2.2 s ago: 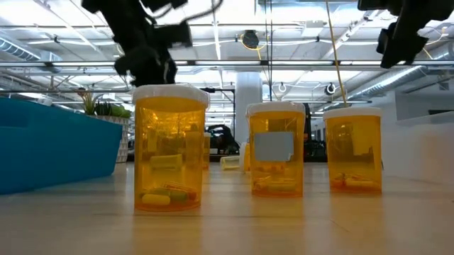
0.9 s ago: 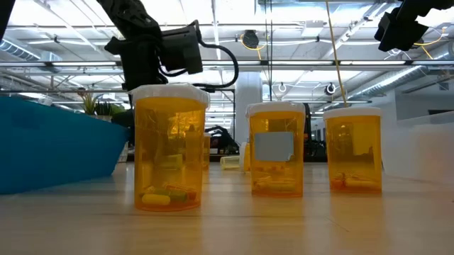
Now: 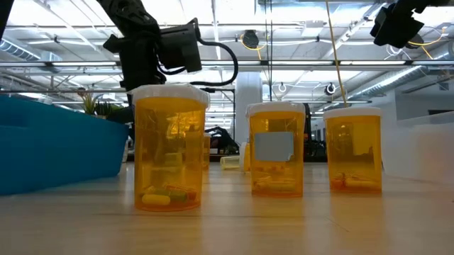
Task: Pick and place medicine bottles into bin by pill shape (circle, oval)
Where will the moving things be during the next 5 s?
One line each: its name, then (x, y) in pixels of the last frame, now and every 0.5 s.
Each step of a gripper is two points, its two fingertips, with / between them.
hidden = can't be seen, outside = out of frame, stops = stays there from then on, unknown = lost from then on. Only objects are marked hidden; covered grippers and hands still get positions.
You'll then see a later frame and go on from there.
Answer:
blue translucent pill bottle: hidden hidden (233, 3) (269, 10) (281, 14) (282, 15) (284, 13) (294, 11) (307, 10) (388, 8) hidden
robot's left gripper: (160, 160)/(156, 163) (167, 119)/(163, 119) (230, 14)/(229, 8) (274, 19)/(277, 12) (283, 25)/(287, 18) (282, 28)/(287, 21) (284, 24)/(288, 18) (284, 22)/(288, 15) (278, 34)/(289, 20) (261, 19)/outside (260, 21)/(267, 4)
robot's right gripper: (396, 12)/(378, 40) (379, 8)/(363, 34) outside outside outside outside/(283, 2) outside/(284, 5) outside/(285, 5) outside/(295, 2) outside outside

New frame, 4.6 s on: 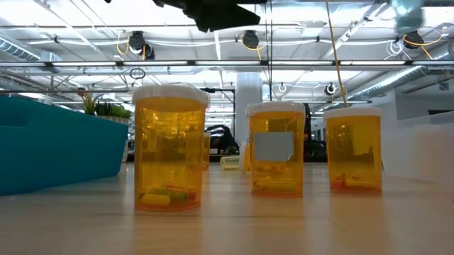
robot's left gripper: (261, 20)/(268, 1) (260, 22)/(267, 4) (259, 25)/(265, 9) (258, 29)/(264, 14) (257, 32)/(263, 18) (254, 43)/(261, 30) (241, 75)/(249, 69) (232, 108)/(242, 109) (233, 129)/(245, 133) (233, 141)/(242, 149) (236, 143)/(241, 150)
robot's right gripper: outside outside outside outside outside outside/(433, 71) (363, 43)/(355, 55) (343, 52)/(339, 60) (346, 53)/(341, 61) stops

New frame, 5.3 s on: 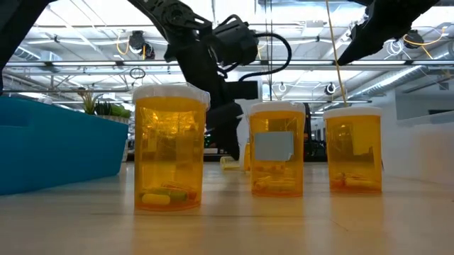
pale yellow pill bottle: (233, 163) (233, 163) (233, 163) (238, 151) (264, 93) (282, 51) (286, 48) (287, 51) (288, 51) (289, 46) (290, 42)
robot's left gripper: (233, 154)/(236, 159) (230, 156)/(233, 161) (228, 163)/(231, 167) (229, 164)/(230, 166) (243, 104)/(245, 103) (274, 61)/(277, 57) (280, 63)/(285, 57) (279, 66)/(284, 61) (279, 65)/(284, 60) (280, 64)/(285, 59) (285, 56)/(290, 50)
robot's right gripper: (347, 51)/(340, 59) (345, 49)/(338, 57) (345, 49)/(338, 56) (345, 49)/(338, 56) (335, 35)/(328, 44) (318, 42)/(307, 53) (316, 38)/(301, 51) (292, 43)/(285, 53) (294, 41)/(288, 48) (300, 32)/(292, 43) (303, 36)/(296, 44)

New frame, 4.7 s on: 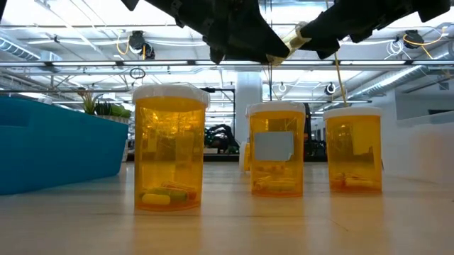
pale yellow pill bottle: (289, 44) (291, 41) (291, 43) (291, 44) (329, 53) (443, 47) hidden hidden hidden hidden hidden
robot's left gripper: (283, 59)/(288, 54) (284, 56)/(290, 51) (284, 57)/(289, 52) (283, 58)/(289, 52) (269, 72)/(283, 59) (258, 86)/(270, 79) (246, 102)/(257, 99) (245, 106)/(254, 105) (244, 108)/(254, 106) (241, 111)/(251, 110) (240, 112)/(249, 112)
robot's right gripper: (303, 35)/(295, 44) (303, 36)/(296, 44) (302, 32)/(294, 41) (302, 35)/(296, 42) (335, 41)/(327, 50) (449, 24)/(426, 43) outside outside outside outside outside

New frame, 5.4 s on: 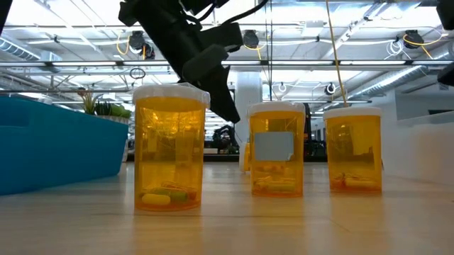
amber pill bottle: (257, 157) (257, 157) (257, 157) (257, 157) (261, 157) (262, 157) (263, 157) (264, 157) (264, 157) (264, 157) (243, 126)
robot's left gripper: (231, 118)/(238, 121) (243, 110)/(248, 112) (247, 121)/(250, 124) (250, 136)/(253, 140) (257, 127)/(259, 128) (248, 133)/(252, 136) (245, 138)/(251, 139) (244, 144)/(251, 142) (252, 159)/(259, 158) (254, 159)/(260, 159) (248, 133)/(252, 131)
robot's right gripper: outside outside outside/(417, 64) (423, 35)/(391, 49) (405, 38)/(379, 48) (384, 42)/(367, 47) (385, 42)/(367, 47) (383, 41)/(366, 47) (378, 43)/(363, 47) (367, 50)/(355, 52) (370, 51)/(358, 54)

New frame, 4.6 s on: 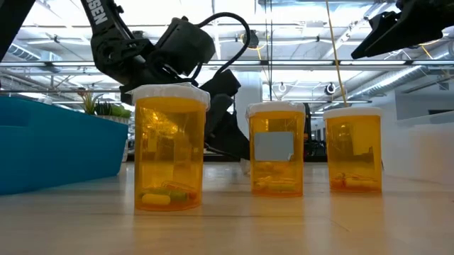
amber pill bottle: (265, 157) (237, 119) (189, 103) (127, 103) (65, 103) hidden hidden hidden hidden hidden hidden
robot's left gripper: (254, 158)/(260, 159) (240, 124)/(242, 121) (157, 68)/(151, 55) (66, 37)/(50, 13) (51, 101)/(29, 94) (58, 133)/(38, 133) (56, 127)/(28, 127) (116, 74)/(102, 72) (169, 55)/(166, 52) (178, 95)/(180, 94) (186, 115)/(185, 112)
robot's right gripper: (367, 50)/(355, 52) (371, 52)/(358, 55) (375, 52)/(361, 57) (372, 44)/(358, 51) (370, 45)/(356, 52) (371, 49)/(358, 54) (374, 49)/(360, 55) (372, 45)/(359, 54) (353, 38)/(343, 47) (331, 78)/(325, 77) (314, 86)/(311, 84)

